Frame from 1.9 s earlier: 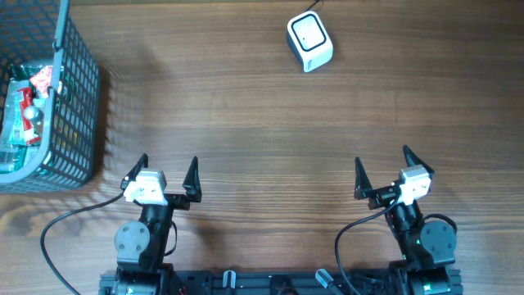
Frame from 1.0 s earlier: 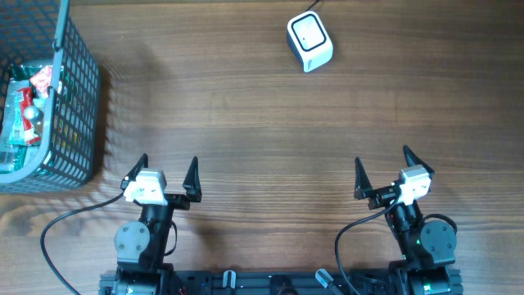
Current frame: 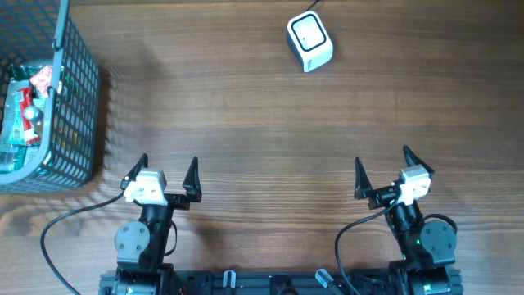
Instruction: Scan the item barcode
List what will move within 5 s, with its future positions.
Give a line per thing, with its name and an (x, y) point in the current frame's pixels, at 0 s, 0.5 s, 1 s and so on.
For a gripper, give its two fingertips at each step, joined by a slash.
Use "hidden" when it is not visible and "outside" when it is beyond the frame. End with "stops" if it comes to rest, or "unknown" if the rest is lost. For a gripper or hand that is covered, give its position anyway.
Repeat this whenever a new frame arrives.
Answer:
robot's left gripper: (150, 155)/(192, 158) (150, 149)/(193, 155) (101, 154)/(170, 175) outside/(142, 22) outside outside (10, 115)/(48, 93) (32, 131)/(65, 111) (34, 129)/(64, 111) (37, 132)/(67, 114) (44, 126)/(62, 115)

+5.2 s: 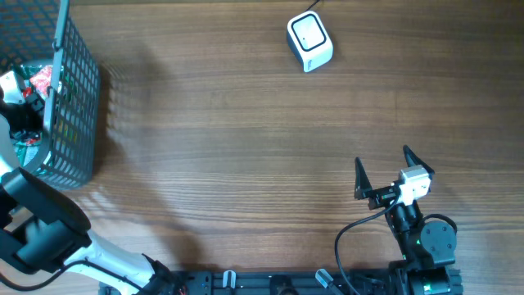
yellow bottle with silver cap: hidden (17, 75) (58, 51) (179, 80) (269, 105) hidden hidden hidden hidden (340, 143) (340, 143)
robot's left gripper: (45, 123)/(58, 115) outside (10, 39)/(33, 33) (175, 61)/(189, 61) (283, 84)/(296, 85) (328, 114)/(341, 114) (328, 122)/(339, 120) (325, 135)/(355, 133) (328, 122)/(367, 124) (269, 43)/(319, 41) (59, 11)/(126, 4)

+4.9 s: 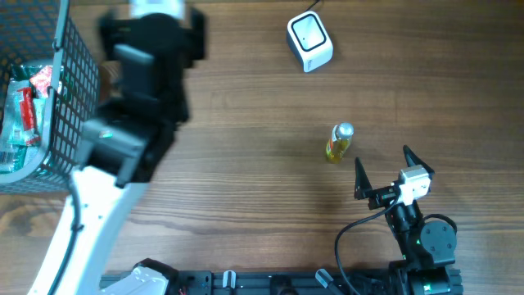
green tub with pink packet on top: (48, 82) (48, 82) (48, 82) (48, 82) (48, 82) (47, 66) (45, 49) (122, 54) (255, 99) (301, 128) hidden
robot's left gripper: (120, 7)/(184, 8) outside/(28, 35) (6, 95)/(42, 68) (30, 97)/(59, 70) (49, 108)/(73, 84) (54, 104)/(69, 90) outside (123, 63)/(144, 58) (258, 112)/(277, 116) (294, 150)/(312, 156) (294, 154)/(312, 160)

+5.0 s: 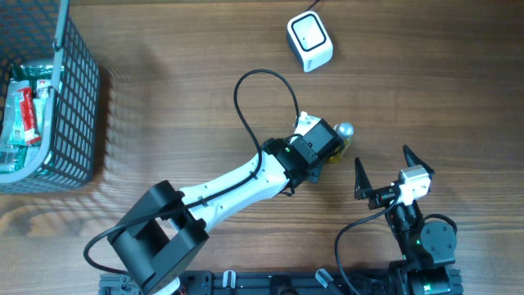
robot's left gripper: (294, 154)/(312, 160) (284, 152)/(321, 164) (286, 141)/(327, 153) (257, 123)/(299, 131) (233, 121)/(234, 121) (248, 132)/(248, 132) (265, 145)/(265, 145) (261, 145)/(269, 145) (248, 144)/(283, 146) (251, 144)/(280, 145) (247, 143)/(284, 145)

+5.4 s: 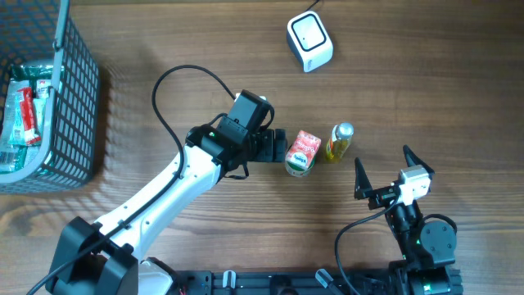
green and white pouch: (30, 118) (30, 118) (30, 118) (30, 118) (30, 118) (30, 118) (30, 118) (30, 118) (30, 118) (35, 105) (46, 78)
robot's left gripper: (248, 143)/(283, 145) (265, 144)/(266, 144) (265, 144)/(266, 144) (259, 141)/(265, 142) (227, 122)/(268, 129) outside outside/(32, 87) (8, 121)/(50, 113) (24, 125)/(63, 121) (38, 122)/(40, 122) (20, 73)/(22, 73)

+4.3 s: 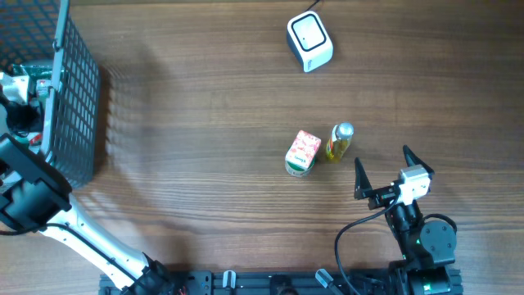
green and white pouch: (30, 118) (41, 91) (52, 63) (128, 66) (196, 100) (234, 132) (240, 137) (241, 137) (240, 141) (244, 142) (233, 140)
red stick packet: (30, 116) hidden hidden (159, 74) (192, 99) (233, 129) (238, 134) (239, 134) (239, 139) stops
robot's left gripper: (34, 124)/(49, 122) (40, 115)/(42, 115) outside (134, 57)/(136, 57) (215, 99)/(217, 98) (235, 134)/(236, 133) (240, 137)/(242, 136) (242, 137)/(243, 137) (240, 141)/(242, 141) (250, 144)/(252, 143) (235, 140)/(237, 140)

